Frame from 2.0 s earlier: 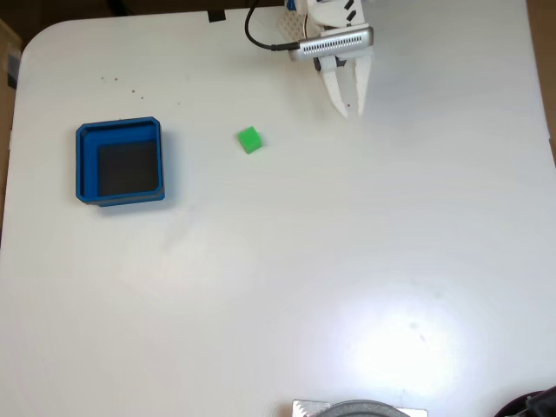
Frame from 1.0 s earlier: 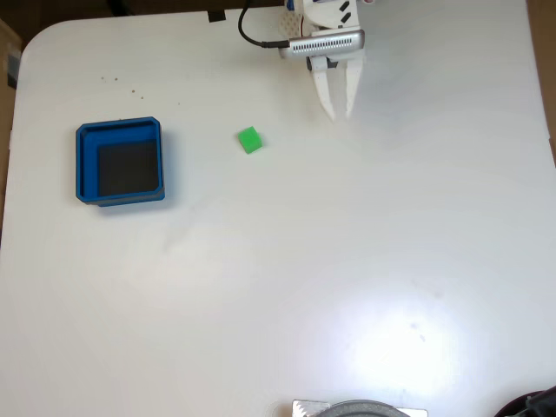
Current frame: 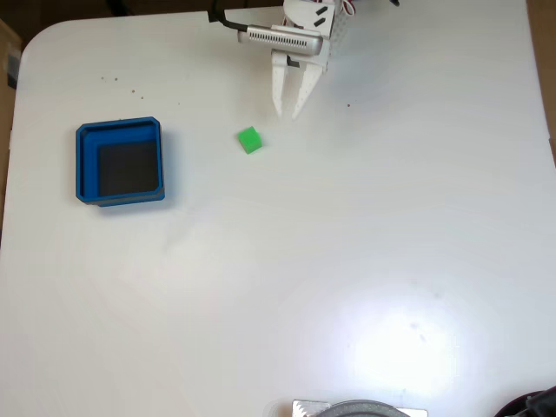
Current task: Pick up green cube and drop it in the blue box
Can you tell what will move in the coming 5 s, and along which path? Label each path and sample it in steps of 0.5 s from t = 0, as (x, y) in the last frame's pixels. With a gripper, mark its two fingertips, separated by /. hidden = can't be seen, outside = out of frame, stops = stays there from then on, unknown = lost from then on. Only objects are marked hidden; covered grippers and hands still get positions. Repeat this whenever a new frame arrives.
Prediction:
gripper: (289, 116)/(285, 115) (289, 121)/(285, 121) (291, 124)/(287, 123) (291, 124)/(287, 123) (312, 126)/(309, 126) (286, 123)/(282, 122) (262, 117)/(259, 116) (251, 112)/(248, 111) (251, 112)/(248, 111) (246, 110)/(243, 109) (234, 126)/(231, 124)

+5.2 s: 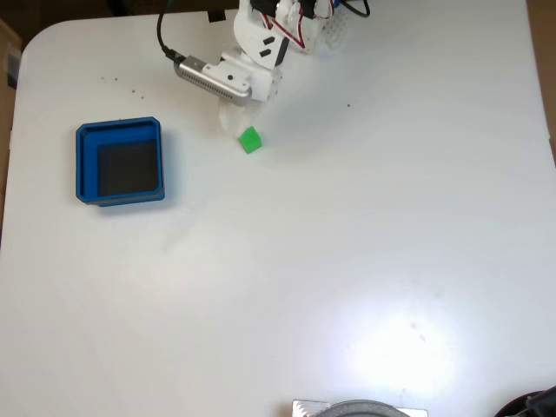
gripper: (231, 138)/(228, 136) (240, 131)/(237, 130) (245, 125)/(242, 124) (245, 126)/(242, 124) (245, 126)/(241, 123) (246, 128)/(229, 116) (257, 144)/(239, 132) (259, 146)/(241, 135) (254, 157)/(237, 146) stops

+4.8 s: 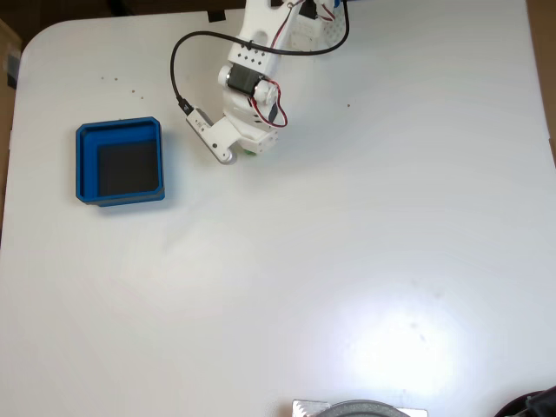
green cube: (250, 142) hidden hidden hidden hidden hidden (242, 142) (219, 131) (172, 124) (145, 130) (128, 134)
gripper: (256, 157)/(239, 146) (258, 157)/(241, 145) (258, 157)/(241, 145) (258, 157)/(242, 144) (258, 157)/(242, 144) (258, 157)/(251, 151) (253, 157)/(247, 151) (222, 143)/(215, 137) (175, 137)/(168, 131) (138, 144)/(131, 137) (127, 146)/(120, 139)

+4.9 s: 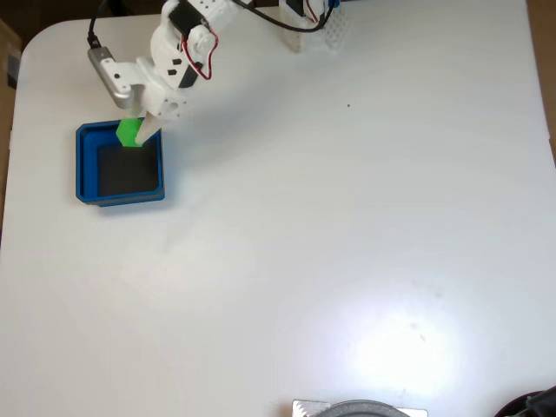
green cube: (130, 133) (121, 137) (120, 143) (115, 138) (123, 157) stops
gripper: (132, 144)/(125, 137) (123, 150)/(116, 143) (121, 156)/(115, 149) (116, 150)/(110, 143) (116, 151)/(107, 140) (116, 151)/(107, 140) (133, 131)/(124, 121) (165, 91)/(156, 81) (184, 73)/(174, 63) (195, 71)/(185, 61) (197, 76)/(188, 67)

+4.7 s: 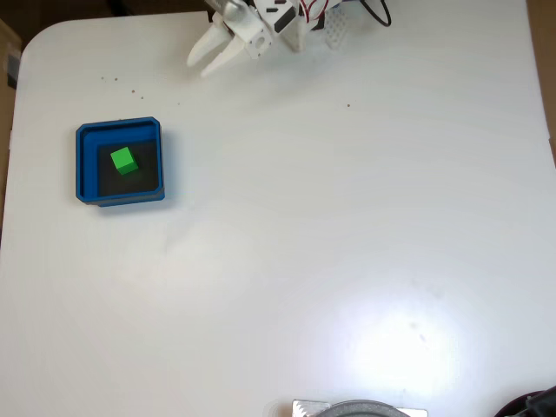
gripper: (196, 72)/(186, 62) (200, 79)/(190, 70) (263, 115)/(249, 110) (328, 123)/(312, 123) (342, 121)/(327, 123) (342, 120)/(339, 120) stops

